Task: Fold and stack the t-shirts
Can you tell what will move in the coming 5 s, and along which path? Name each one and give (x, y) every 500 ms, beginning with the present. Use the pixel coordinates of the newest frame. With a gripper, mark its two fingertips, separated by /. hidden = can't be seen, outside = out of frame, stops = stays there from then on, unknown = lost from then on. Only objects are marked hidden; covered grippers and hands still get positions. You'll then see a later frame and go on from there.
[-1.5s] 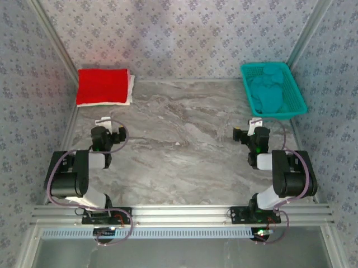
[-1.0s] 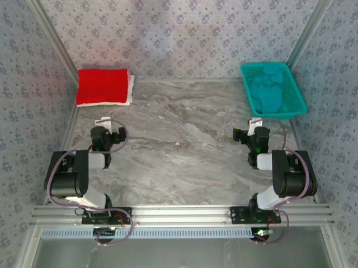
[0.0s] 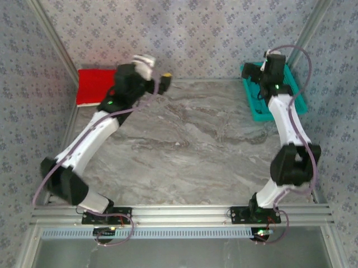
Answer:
teal t-shirt with star print: (267, 89) (267, 89) (267, 89) (266, 85) (264, 74) (239, 74) (195, 95) (186, 114) stops
robot's left gripper: (146, 66)/(167, 74) (215, 115)/(226, 132) (211, 118)/(222, 133) (200, 120)/(213, 133) (177, 96)/(194, 107) (160, 92)/(179, 103) (139, 115)/(159, 122) (147, 136)/(163, 141) (146, 128)/(160, 129) (142, 117)/(156, 115) (149, 110)/(157, 108)
robot's right gripper: (249, 68)/(270, 73) (257, 89)/(273, 98) (255, 94)/(267, 102) (261, 87)/(262, 89) (275, 60)/(276, 62) (252, 42)/(254, 43) (195, 90)/(207, 92) (215, 109)/(227, 113) (196, 133)/(208, 135) (196, 135)/(207, 135) (202, 134)/(205, 134)

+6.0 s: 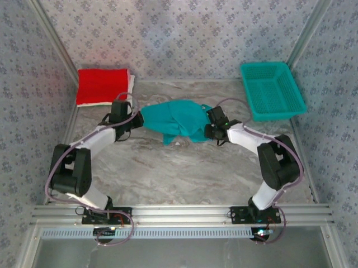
teal t-shirt with star print: (178, 119) (172, 122) (170, 129) (174, 139) (178, 145) (179, 145) (187, 140) (186, 143) stops
robot's left gripper: (141, 118)/(141, 118) (134, 126)/(134, 126) (121, 120)/(121, 120) (95, 111)/(95, 111) (92, 111)/(92, 111) (100, 118)/(100, 118) (104, 115)/(104, 115) (113, 130)/(127, 129) (175, 151)/(184, 160) (184, 161)/(193, 170) (184, 165)/(187, 167)
robot's right gripper: (208, 132)/(217, 133) (210, 136)/(211, 136) (218, 119)/(218, 119) (244, 109)/(244, 109) (245, 112)/(245, 112) (261, 118)/(262, 118) (249, 75)/(249, 75) (221, 89)/(235, 90) (232, 136)/(245, 139) (232, 133)/(245, 137) (233, 131)/(245, 135)

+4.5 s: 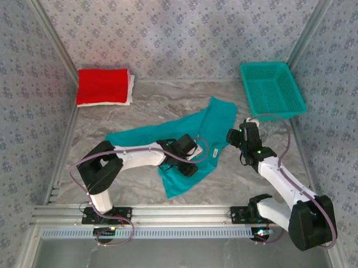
teal t-shirt with star print: (185, 144) (185, 144) (184, 143) (177, 138) (171, 131) (171, 131) (171, 131) (181, 125) (185, 123) stops
robot's left gripper: (184, 161)/(193, 170) (184, 165)/(187, 167) (179, 149)/(179, 149) (147, 79)/(147, 79) (109, 70)/(123, 71) (122, 122)/(133, 121) (141, 144)/(149, 143) (124, 140)/(134, 137) (122, 147)/(133, 144) (119, 149)/(126, 146) (118, 146)/(118, 146)
robot's right gripper: (232, 133)/(245, 137) (233, 131)/(245, 135) (233, 131)/(245, 135) (232, 130)/(245, 135) (232, 128)/(245, 132) (212, 125)/(212, 125) (209, 133)/(209, 133) (221, 117)/(221, 117) (207, 112)/(210, 113) (202, 152)/(206, 152) (209, 164)/(212, 164)

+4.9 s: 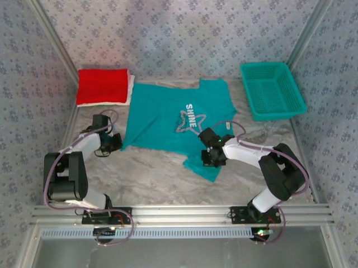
teal t-shirt with star print: (185, 123) (188, 125) (189, 125) (189, 125) (191, 130) (191, 132) (191, 132) (188, 127) (187, 121) stops
robot's left gripper: (119, 146)/(119, 146) (123, 150)/(129, 148) (128, 157)/(134, 154) (130, 150)/(130, 150) (124, 150)/(126, 149) (130, 139)/(134, 137) (149, 125)/(150, 125) (145, 122)/(145, 122) (146, 113)/(146, 113) (140, 113)/(144, 111) (113, 141)/(122, 135)
robot's right gripper: (207, 163)/(211, 163) (216, 163)/(219, 164) (218, 162)/(221, 163) (219, 162)/(222, 163) (226, 166)/(228, 167) (227, 150)/(232, 151) (224, 120)/(227, 121) (218, 116)/(221, 116) (216, 106)/(219, 107) (218, 104)/(222, 105) (223, 135)/(236, 137)

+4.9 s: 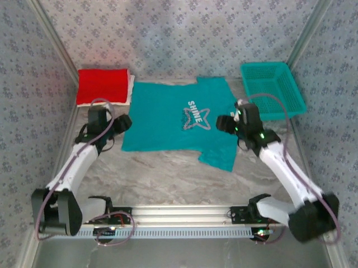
teal t-shirt with star print: (185, 119) (185, 119) (185, 119) (185, 119) (185, 119) (185, 120) (183, 122) (181, 126) (179, 127) (178, 124) (176, 120)
robot's left gripper: (119, 125)/(128, 120) (117, 156)/(125, 150) (120, 150)/(127, 144) (125, 146)/(127, 144) (125, 143)/(125, 143) (124, 146)/(124, 146) (123, 146)/(123, 146) (123, 159)/(123, 159) (120, 160)/(120, 160) (116, 157)/(116, 157) (112, 141)/(112, 141)
robot's right gripper: (220, 121)/(233, 123) (223, 150)/(235, 153) (221, 151)/(232, 154) (220, 156)/(231, 159) (224, 162)/(235, 166) (229, 167)/(235, 169) (231, 167)/(232, 168) (232, 170)/(232, 171) (234, 167)/(235, 167) (231, 152)/(231, 152) (229, 131)/(229, 131)

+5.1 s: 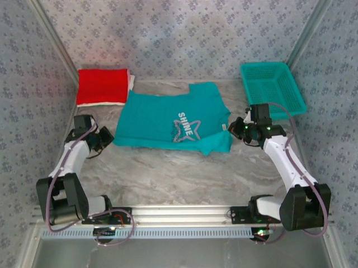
robot's left gripper: (112, 139)/(112, 139) (113, 135)/(113, 135) (108, 125)/(113, 120) (119, 143)/(125, 139) (121, 143)/(128, 139) (121, 142)/(128, 139) (120, 139)/(127, 135) (120, 139)/(127, 136) (122, 136)/(129, 132) (123, 130)/(130, 126) (121, 117)/(128, 114)
robot's right gripper: (229, 129)/(230, 130) (229, 123)/(229, 123) (226, 100)/(231, 105) (215, 137)/(221, 140) (205, 138)/(211, 141) (204, 130)/(205, 131) (198, 114)/(203, 116) (202, 116)/(207, 118) (205, 136)/(210, 137) (201, 134)/(206, 134) (203, 133)/(208, 133)

